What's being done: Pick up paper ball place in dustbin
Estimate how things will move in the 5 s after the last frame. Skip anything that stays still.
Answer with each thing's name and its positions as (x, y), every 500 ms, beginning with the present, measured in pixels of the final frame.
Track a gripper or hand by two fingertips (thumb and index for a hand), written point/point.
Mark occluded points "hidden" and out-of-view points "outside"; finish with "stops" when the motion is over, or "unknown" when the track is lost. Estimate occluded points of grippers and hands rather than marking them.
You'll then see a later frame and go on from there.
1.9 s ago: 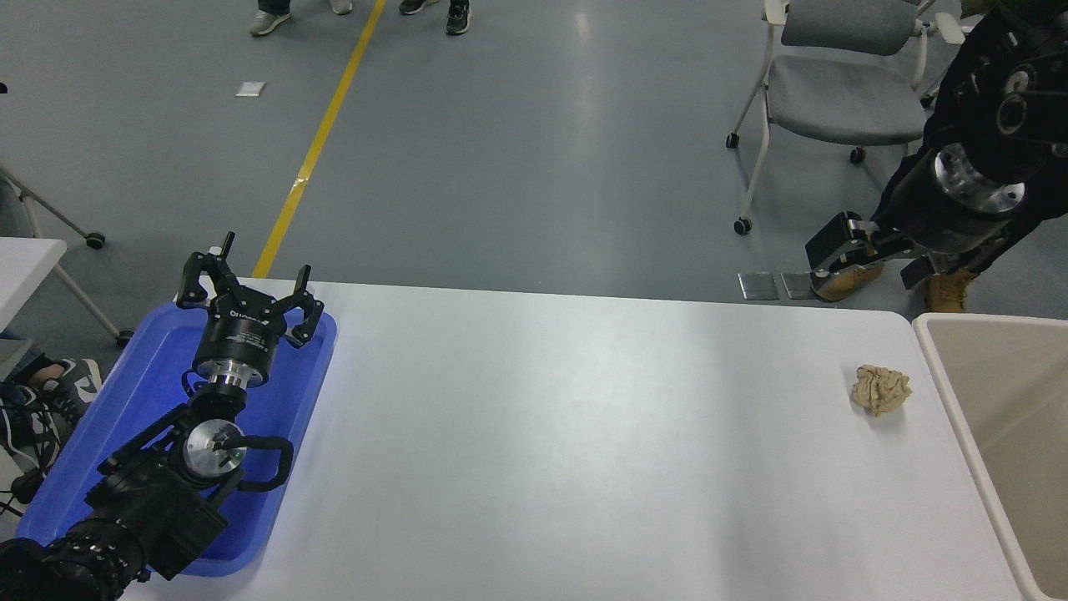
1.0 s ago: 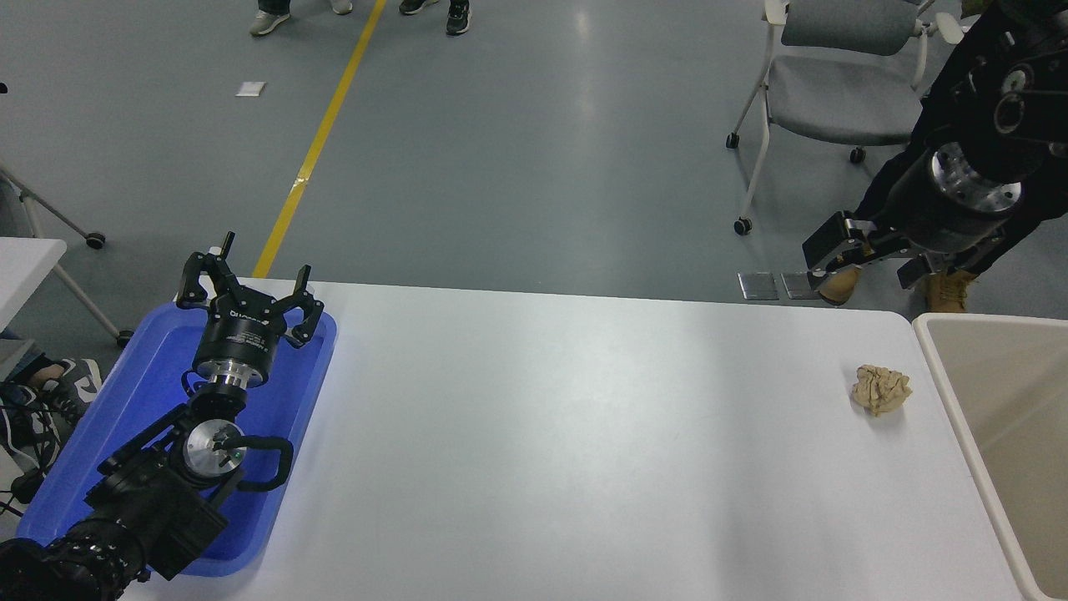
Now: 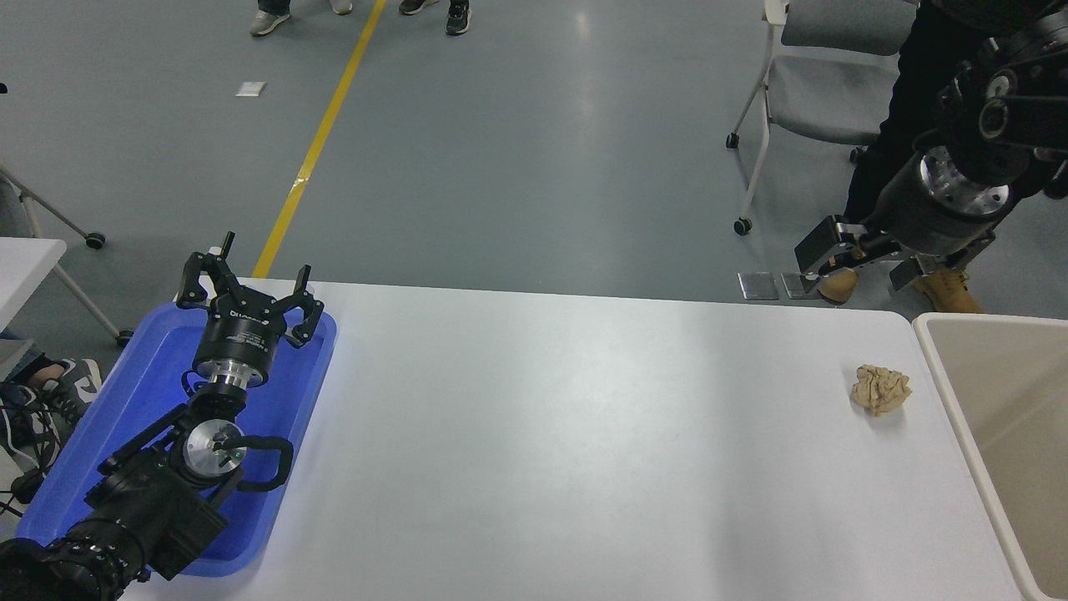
person's hand: outside outside outside outside outside outside (1011, 42)/(1007, 57) (973, 85)/(953, 97) (1006, 78)/(988, 93) (970, 78)/(950, 90) (984, 75)/(965, 90)
robot's right gripper: (813, 282)/(896, 279) (813, 279)/(895, 279) (824, 242)/(906, 251) (848, 261)/(924, 270) (879, 287)/(953, 296) (870, 306)/(938, 321) (863, 338)/(929, 354) (846, 360)/(910, 377) (855, 369)/(886, 375) (866, 383)/(866, 383) (875, 372)/(875, 372)

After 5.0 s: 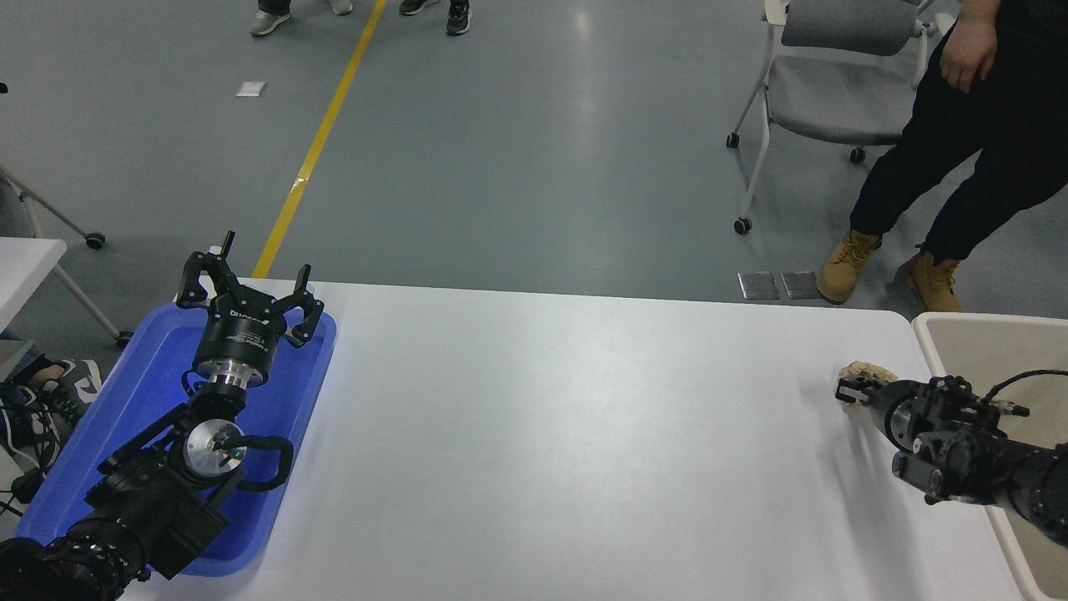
crumpled brown paper ball: (868, 382) (927, 325) (964, 272) (1002, 216) (1038, 174) hidden hidden hidden (1061, 482) (1060, 482) hidden
person's hand: (985, 75)/(966, 90) (973, 75)/(953, 87) (988, 78)/(968, 92) outside outside outside outside outside outside outside (1055, 83)/(1049, 97)
robot's right gripper: (873, 375)/(873, 375) (946, 306)/(946, 306) (981, 251)/(981, 251) (1038, 181)/(1038, 181) outside outside outside outside outside (1055, 447)/outside (1050, 396)/outside

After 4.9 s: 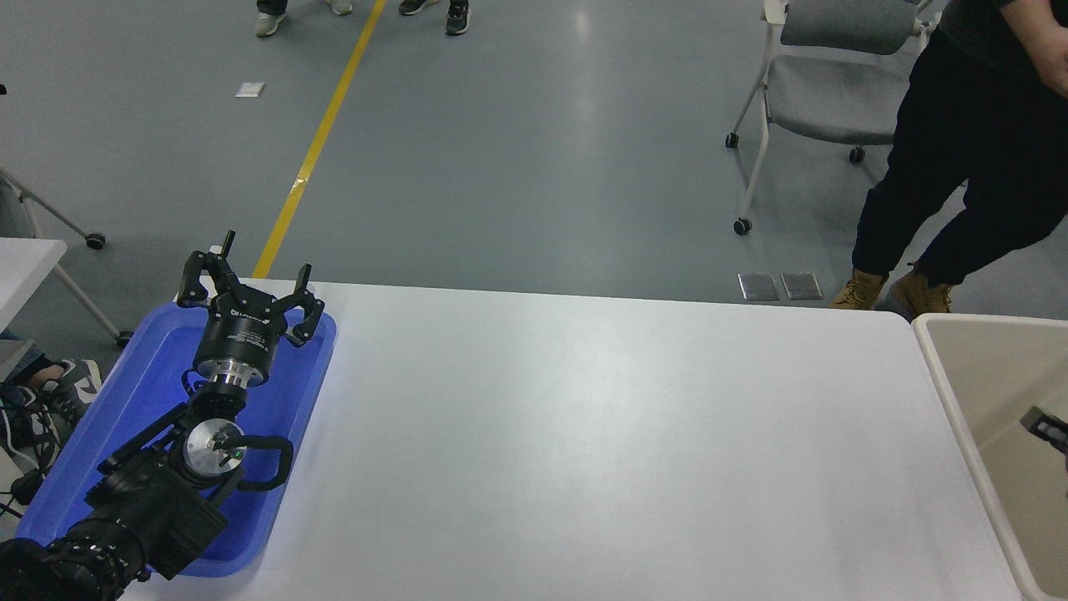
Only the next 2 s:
person's hand: (1066, 82)/(1061, 95) (990, 91)/(978, 106) (928, 98)/(908, 114) (923, 96)/(900, 111) (926, 109)/(910, 120)
robot's right gripper: (1051, 411)/outside (1060, 263)/outside outside/(1044, 207) (1059, 101)/(995, 168) (965, 171)/(897, 219)

